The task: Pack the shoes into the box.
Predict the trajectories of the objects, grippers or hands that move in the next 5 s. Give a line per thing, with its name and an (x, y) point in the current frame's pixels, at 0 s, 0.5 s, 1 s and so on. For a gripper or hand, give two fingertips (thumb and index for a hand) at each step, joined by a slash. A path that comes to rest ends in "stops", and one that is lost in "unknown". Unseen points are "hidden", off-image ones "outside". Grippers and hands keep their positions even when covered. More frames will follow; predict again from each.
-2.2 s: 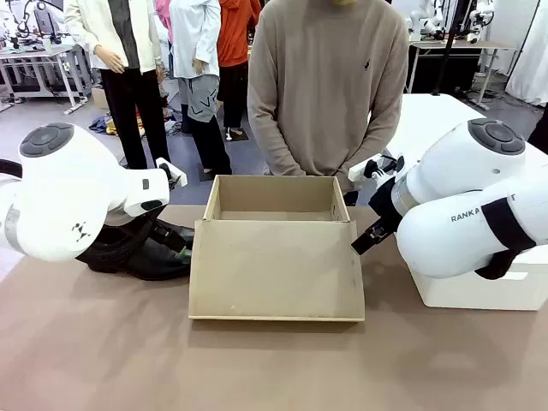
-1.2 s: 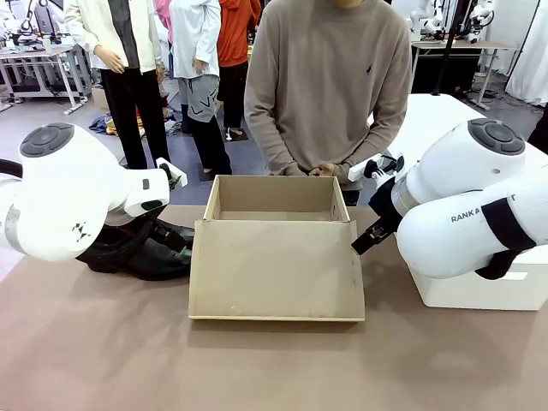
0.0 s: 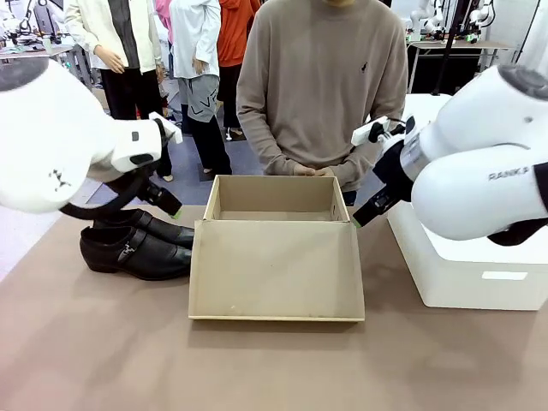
white tissue paper: (469, 228) (469, 228) (469, 228) (469, 228) (469, 228) (469, 228) (450, 188) (431, 149) (372, 136) (296, 152) (272, 180)
hand on the left: (314, 171)/(319, 181) outside outside outside outside outside outside (383, 124)/(384, 147) (322, 119)/(323, 140) (247, 121)/(243, 139) (227, 141)/(217, 157)
hand on the right: (315, 173)/(311, 182) outside outside outside (431, 149)/(444, 158) (474, 205)/(500, 201) (454, 154)/(474, 151) (434, 103)/(447, 101) (404, 91)/(411, 97) (368, 119)/(367, 136) (343, 152)/(341, 170)
robot's left gripper: (177, 216)/(147, 197) (172, 192)/(144, 171) (181, 181)/(161, 157) (171, 162)/(158, 138) (165, 162)/(152, 136) (167, 161)/(153, 135) (167, 161)/(153, 135) (143, 166)/(140, 137) (108, 159)/(124, 131) (107, 166)/(126, 141) (109, 170)/(125, 145)
robot's right gripper: (383, 205)/(354, 225) (393, 184)/(365, 206) (403, 157)/(383, 178) (403, 153)/(388, 174) stops

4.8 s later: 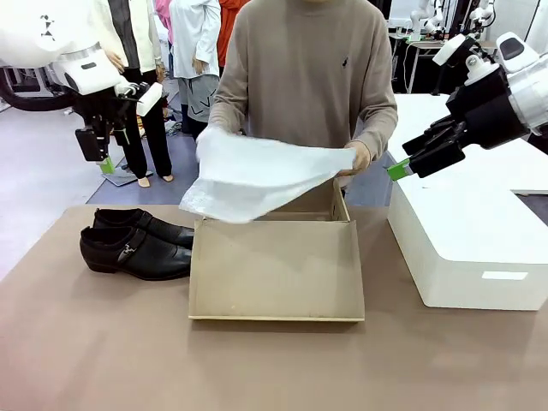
white tissue paper: (259, 173) (291, 192) (274, 214) (272, 229) (274, 221) (275, 226) (275, 242) (275, 249) stops
hand on the left: (224, 132)/(216, 147) (231, 155)/(218, 170) (226, 164)/(203, 179) (267, 152)/(281, 141) (290, 115)/(299, 116) (293, 139)/(292, 158) (286, 211)/(273, 247) (289, 247)/(275, 282) (299, 262)/(293, 289) (310, 260)/(310, 285) (293, 228)/(289, 254)
hand on the right: (345, 148)/(339, 170) (339, 158)/(344, 170) (327, 150)/(325, 152) (316, 150)/(309, 143) (319, 164)/(314, 174) (306, 165)/(306, 181) (295, 155)/(297, 167) (299, 166)/(297, 179) (273, 178)/(275, 197) (279, 209)/(274, 218) (288, 206)/(284, 220)
robot's left gripper: (109, 170)/(125, 144) (111, 170)/(127, 145) (109, 180)/(124, 157) (113, 188)/(125, 168) (119, 202)/(129, 183) (120, 202)/(130, 183) (118, 204)/(129, 185) (120, 205)/(129, 187) (122, 209)/(132, 192) (124, 212)/(134, 196) (124, 217)/(134, 201)

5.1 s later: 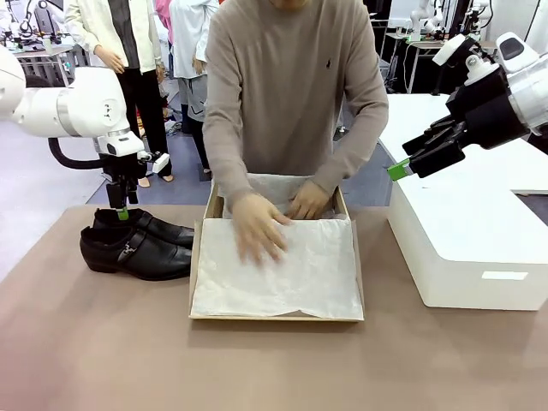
black leather shoe: (142, 232) (142, 232) (142, 232) (142, 231) (141, 227) (135, 213) (128, 198) (127, 179) (143, 165) (165, 163) (168, 166)
hand on the left: (289, 222)/(285, 248) (252, 211)/(247, 223) (247, 193)/(247, 204) (248, 154)/(248, 169) (246, 102)/(241, 120) outside outside outside outside outside outside
hand on the right: (290, 205)/(286, 220) (294, 186)/(289, 197) (301, 181)/(297, 193) (316, 166)/(316, 178) (336, 137)/(344, 146) outside outside outside outside outside outside
robot's left gripper: (124, 218)/(135, 202) (125, 223)/(136, 209) (126, 228)/(137, 215) (129, 227)/(135, 220) (132, 222)/(132, 221) (128, 218)/(129, 217) (115, 197)/(115, 196) (105, 166)/(105, 165) (129, 152)/(129, 151) (148, 154)/(149, 153) (149, 156)/(149, 155)

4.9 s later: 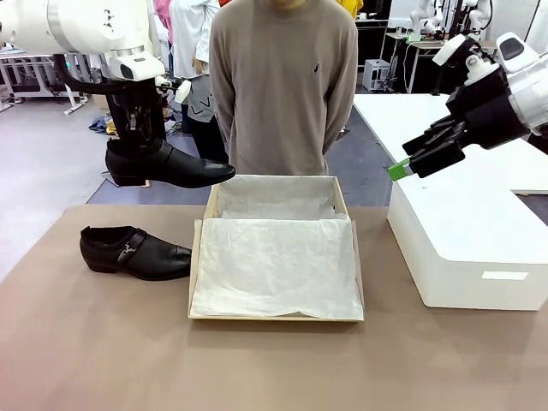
black leather shoe: (166, 165) (174, 167) (215, 161) (248, 167) (265, 178) (265, 180) (267, 184) (272, 189) (275, 195) (274, 202) (271, 208)
robot's left gripper: (149, 156)/(149, 155) (159, 156)/(159, 155) (200, 151)/(200, 150) (232, 160)/(232, 159) (245, 169)/(245, 168) (245, 171)/(245, 170) (248, 175)/(248, 174) (253, 179)/(254, 178) (256, 186)/(256, 185) (255, 193)/(255, 192) (254, 195)/(254, 194)

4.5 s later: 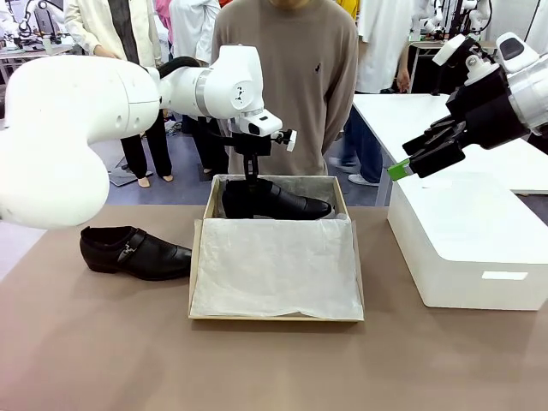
black leather shoe: (274, 202) (271, 208) (268, 213) stops
robot's left gripper: (255, 193)/(255, 192) (254, 195)/(254, 194) (253, 192)/(253, 184) (246, 175)/(246, 161) (249, 177)/(250, 163) (249, 177)/(249, 163) (240, 161)/(243, 146) (179, 161)/(189, 143) (138, 167)/(149, 148) stops

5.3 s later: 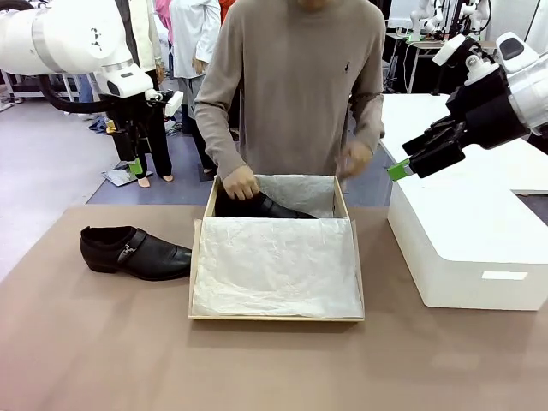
hand on the left: (254, 186)/(257, 193) (253, 184)/(256, 198) (252, 183)/(254, 202) (249, 180)/(249, 200) (245, 173)/(239, 189) (241, 167)/(229, 177) (255, 182)/(241, 195) (269, 205)/(253, 220) (266, 182)/(250, 195) (290, 94)/(284, 109) (322, 25)/(325, 33)
hand on the right: (341, 160)/(338, 177) (317, 171)/(313, 190) (293, 183)/(288, 202) (285, 185)/(278, 205) (298, 176)/(292, 192) (311, 166)/(306, 179) (304, 180)/(303, 194) (289, 198)/(295, 215) (295, 178)/(304, 201) (318, 151)/(323, 173) (334, 165)/(335, 177)
robot's left gripper: (137, 171)/(147, 152) (116, 186)/(127, 166) (109, 210)/(119, 190) (109, 212)/(119, 191) (110, 215)/(120, 195) (109, 223)/(121, 202) (106, 233)/(118, 212) (107, 238)/(119, 218) (109, 247)/(121, 227) (111, 253)/(122, 234) (114, 254)/(120, 244)

